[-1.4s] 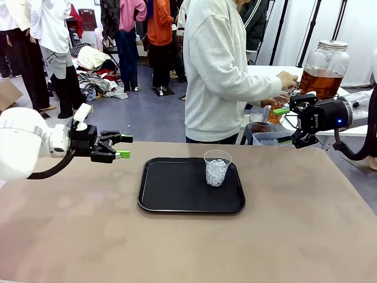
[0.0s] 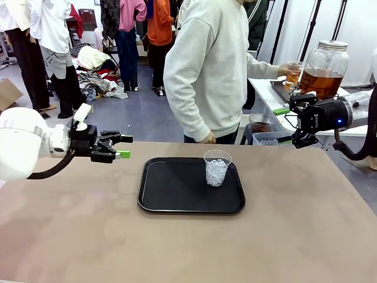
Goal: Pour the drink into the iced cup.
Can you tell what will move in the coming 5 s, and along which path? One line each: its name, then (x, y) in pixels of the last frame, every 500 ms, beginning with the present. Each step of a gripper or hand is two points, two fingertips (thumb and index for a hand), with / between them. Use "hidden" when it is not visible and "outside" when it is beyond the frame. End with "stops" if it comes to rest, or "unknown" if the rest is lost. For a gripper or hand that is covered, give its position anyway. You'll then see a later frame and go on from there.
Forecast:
hand on the left: (215, 140)/(212, 146) (201, 141)/(198, 147) (187, 142)/(183, 149) (182, 142)/(178, 149) (183, 141)/(179, 148) (184, 140)/(180, 147) (178, 140)/(175, 147) (166, 141)/(163, 148) outside outside outside
hand on the right: (294, 73)/(298, 67) (291, 76)/(295, 68) (288, 79)/(291, 70) (277, 92)/(281, 86) (262, 112)/(265, 112) (247, 133)/(250, 138) (243, 137)/(246, 142) (237, 120)/(240, 116) (224, 130)/(220, 144) (221, 132)/(219, 149) (219, 134)/(218, 152)

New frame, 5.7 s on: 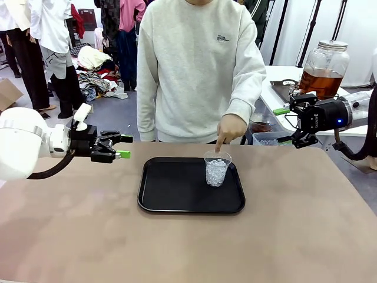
hand on the right: (218, 134)/(217, 153) (219, 133)/(217, 152) (218, 132)/(217, 151) (220, 131)/(219, 149) (219, 129)/(218, 147) (220, 128)/(218, 146) (221, 128)/(219, 146) (221, 128)/(220, 146) (225, 123)/(223, 140) (228, 117)/(226, 132) (232, 111)/(230, 124)
robot's right gripper: (277, 141)/(274, 114) (275, 135)/(277, 115) (275, 132)/(281, 117) (274, 132)/(280, 118) (268, 135)/(274, 138) (257, 138)/(257, 152) (258, 139)/(258, 152) (253, 143)/(254, 159) (243, 154)/(245, 170) (236, 160)/(239, 177) (233, 161)/(236, 178)

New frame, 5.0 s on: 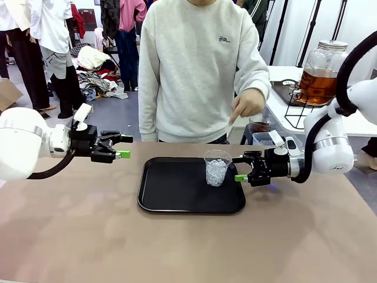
clear plastic cup with ice: (217, 169) (217, 169) (217, 169) (216, 169) (215, 169) (214, 168) (213, 168) (212, 166) (214, 154) (217, 141) (219, 128)
hand on the right: (232, 111)/(230, 124) (231, 122)/(231, 133) (229, 133)/(231, 141) (228, 142)/(232, 148) (228, 142)/(232, 148) (228, 142)/(232, 148) (229, 143)/(233, 149) (229, 143)/(233, 149) (230, 143)/(233, 149) (228, 138)/(231, 144) (227, 133)/(230, 139)
robot's right gripper: (233, 161)/(236, 178) (227, 162)/(230, 178) (224, 162)/(227, 178) (219, 163)/(223, 179) (214, 164)/(216, 179) (210, 163)/(210, 177) (207, 163)/(207, 177) (205, 165)/(204, 174) (206, 153)/(206, 162) (210, 126)/(211, 133) (209, 124)/(210, 130)

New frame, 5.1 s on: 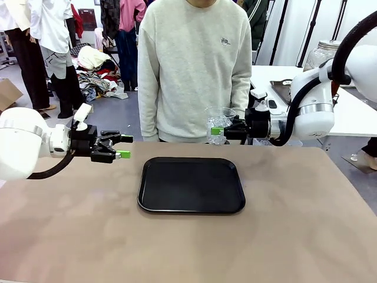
hand on the right: (227, 131)/(229, 139) (212, 107)/(217, 112) (204, 95)/(220, 94) (201, 112)/(231, 113) (202, 114)/(230, 115) (204, 116)/(229, 116) (204, 116)/(229, 116) (204, 116)/(230, 115) (205, 115)/(230, 113) (203, 110)/(226, 107) (203, 111)/(224, 107)
robot's right gripper: (209, 124)/(211, 131) (209, 124)/(211, 131) (209, 124)/(211, 131) (209, 124)/(211, 131) (209, 124)/(211, 131) (209, 124)/(211, 131) (209, 124)/(211, 131) (209, 124)/(211, 131) (214, 124)/(216, 133) (228, 126)/(230, 137) (242, 133)/(246, 147)

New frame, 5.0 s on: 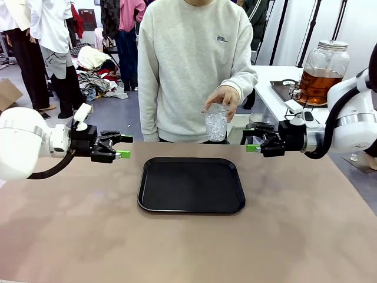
clear plastic cup with ice: (217, 122) (217, 120) (220, 117) (228, 114) (245, 112) (263, 111) (276, 110) (285, 105) stops
hand on the left: outside outside outside outside outside (273, 97)/(282, 99) (286, 80)/(291, 80) (294, 81)/(297, 81) (297, 80)/(301, 80) stops
hand on the right: (203, 111)/(224, 107) (203, 110)/(223, 105) (207, 106)/(217, 102) (217, 103)/(223, 100) (237, 104)/(248, 101) (257, 104)/(274, 101) (275, 104)/(290, 100) (282, 103)/(295, 97) stops
robot's right gripper: (242, 133)/(246, 147) (248, 139)/(253, 154) stops

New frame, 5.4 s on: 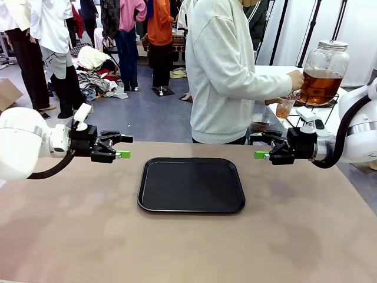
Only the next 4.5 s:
clear plastic cup with ice: (285, 106) (285, 106) (285, 106) (284, 106) (282, 106) (272, 91) (278, 77) (292, 77) (296, 80) (296, 81)
hand on the left: (301, 79)/(304, 79) (301, 79)/(304, 79) (301, 79)/(304, 79) (299, 79)/(303, 79) (296, 78)/(300, 78) (281, 94)/(283, 97) (248, 129)/(246, 135) (232, 139)/(228, 145) (229, 140)/(225, 146) (228, 141)/(224, 147)
hand on the right: (282, 101)/(294, 97) (282, 101)/(294, 97) (282, 101)/(294, 97) (280, 101)/(293, 96) (275, 101)/(290, 96) (270, 87)/(281, 78) (279, 70)/(285, 61) (294, 74)/(299, 65) outside outside

